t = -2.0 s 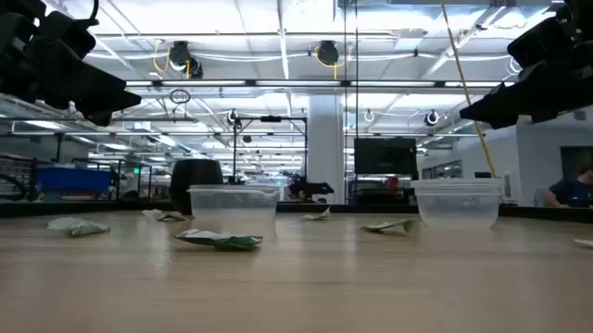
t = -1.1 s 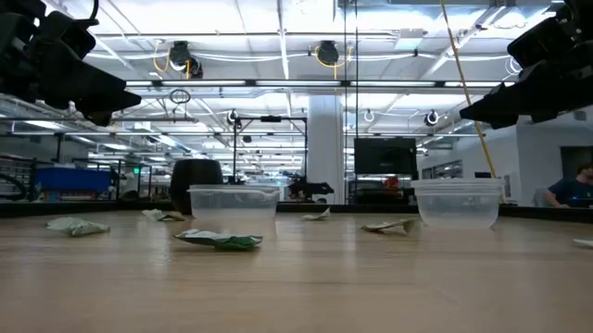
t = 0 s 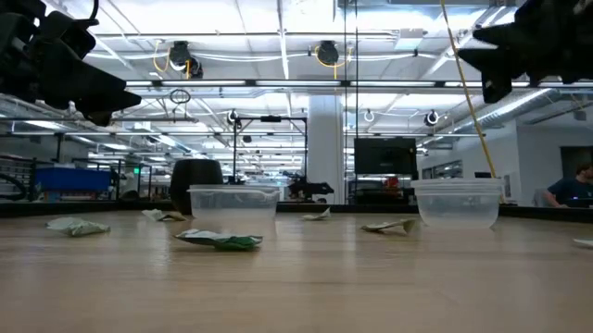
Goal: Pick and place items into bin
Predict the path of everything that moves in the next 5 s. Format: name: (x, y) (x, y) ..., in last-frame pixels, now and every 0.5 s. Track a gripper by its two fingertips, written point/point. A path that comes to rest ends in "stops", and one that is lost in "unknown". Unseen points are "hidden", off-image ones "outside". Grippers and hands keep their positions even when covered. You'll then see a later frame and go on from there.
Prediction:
pale green tea packet: (317, 216) (317, 216) (317, 216) (317, 216) (317, 216) (317, 216) (317, 216) (321, 216) (322, 208) (344, 164) (384, 219)
robot's right gripper: (473, 35)/(460, 52) (458, 3)/(448, 22) (378, 86)/(376, 94) (333, 151)/(338, 155) (324, 192)/(332, 198) (330, 206)/(339, 211) (329, 205)/(336, 211) (331, 207)/(333, 209) (328, 203)/(328, 203) (346, 147)/(346, 147) (403, 111)/(403, 111)

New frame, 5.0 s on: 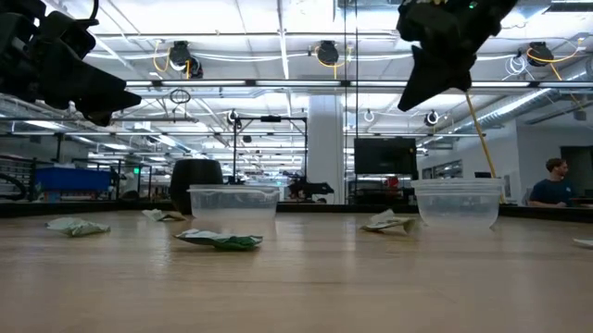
pale green tea packet: (384, 219) (384, 219) (383, 220) (383, 220) (382, 220) (377, 212) (382, 166) (413, 148) (435, 185) (452, 215) (452, 215)
robot's right gripper: (403, 111)/(403, 111) (378, 141)/(380, 142) (380, 186)/(389, 193) (385, 195)/(393, 204) (389, 213)/(396, 221) (384, 213)/(385, 213) (381, 147)/(381, 147) (422, 138)/(422, 138) (452, 178)/(452, 178) (433, 165)/(436, 169) (413, 96)/(404, 106)

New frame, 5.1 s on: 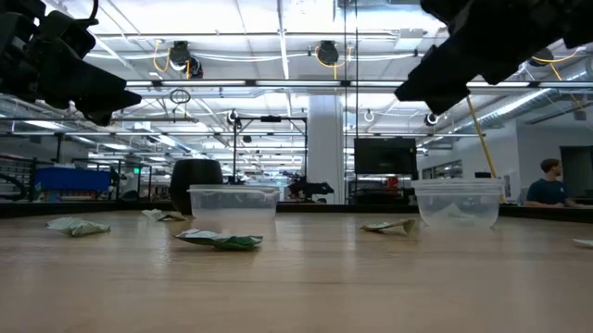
yellowish tea packet: (390, 227) (390, 227) (390, 227) (385, 224) (375, 221) (380, 194) (395, 151) (415, 126) (456, 171) (459, 214) (458, 216)
robot's right gripper: (412, 81)/(401, 96) (417, 176)/(408, 171) (415, 222)/(401, 208) (422, 228)/(409, 214) (406, 220)/(402, 215) (382, 186)/(382, 186) (393, 94)/(393, 94) (428, 112)/(428, 112) (462, 153)/(462, 153) (462, 168)/(464, 167) (440, 106)/(434, 112)

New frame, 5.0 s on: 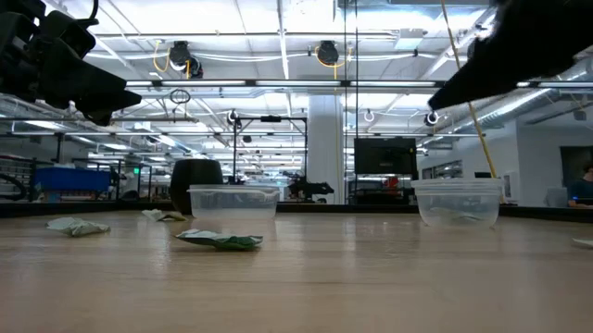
cream packet with printed code: (587, 242) (587, 242) (587, 234) (577, 242) (567, 242) (559, 240) (524, 214) (470, 172) (417, 130) (443, 186) (453, 209)
robot's right gripper: (440, 106)/(434, 112) outside outside outside outside outside (583, 204)/(583, 204) (475, 105)/(475, 105) (426, 120)/(426, 120) (453, 161)/(453, 161) (439, 124)/(441, 126)

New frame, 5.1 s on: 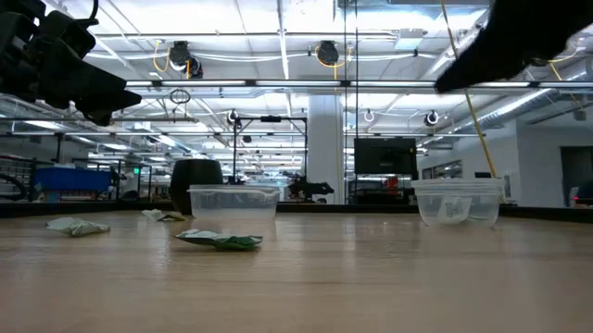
robot's left gripper: (140, 98)/(125, 84) (140, 98)/(125, 84) (140, 98)/(125, 84) (140, 98)/(125, 84) (140, 98)/(125, 85) (140, 98)/(125, 84) (146, 84)/(134, 70) (150, 46)/(145, 22) (151, 6)/outside (179, 127)/(179, 117) (179, 134)/(178, 133)
robot's right gripper: (442, 90)/(440, 95) outside outside (569, 7)/(543, 25) (538, 58)/(522, 71) (537, 51)/(521, 65) stops

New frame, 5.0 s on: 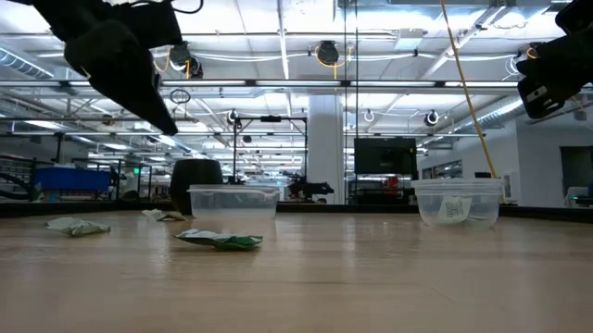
crumpled white and olive packet: (165, 216) (165, 216) (165, 216) (165, 216) (166, 216) (167, 216) (167, 216) (167, 216) (167, 215) (170, 215) (178, 216)
robot's left gripper: (179, 134)/(178, 133) (171, 194)/(168, 200) (180, 197)/(178, 203) (178, 199)/(176, 205) (173, 216)/(170, 222) (172, 207)/(168, 214) (175, 206)/(173, 212) (179, 199)/(174, 215) (178, 208)/(175, 219) (176, 218)/(176, 218) (204, 203)/(204, 203)

